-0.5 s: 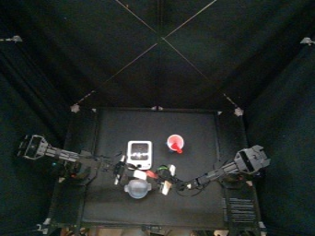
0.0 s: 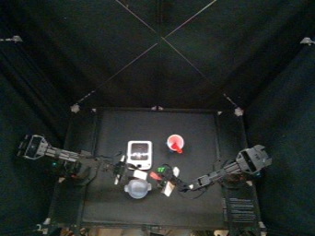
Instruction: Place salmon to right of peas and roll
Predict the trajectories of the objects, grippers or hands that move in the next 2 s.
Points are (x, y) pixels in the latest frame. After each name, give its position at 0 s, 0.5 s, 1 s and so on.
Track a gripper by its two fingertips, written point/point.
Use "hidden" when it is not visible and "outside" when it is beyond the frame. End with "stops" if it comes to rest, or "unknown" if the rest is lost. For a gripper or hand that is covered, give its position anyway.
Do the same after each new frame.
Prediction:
red-orange toy salmon slice: (156, 176) (173, 177) (181, 177) (182, 173) (180, 174)
right gripper: (155, 179)/(158, 174) (171, 179)/(176, 175) (179, 179)/(184, 177) (179, 174)/(185, 174) (177, 174)/(183, 174)

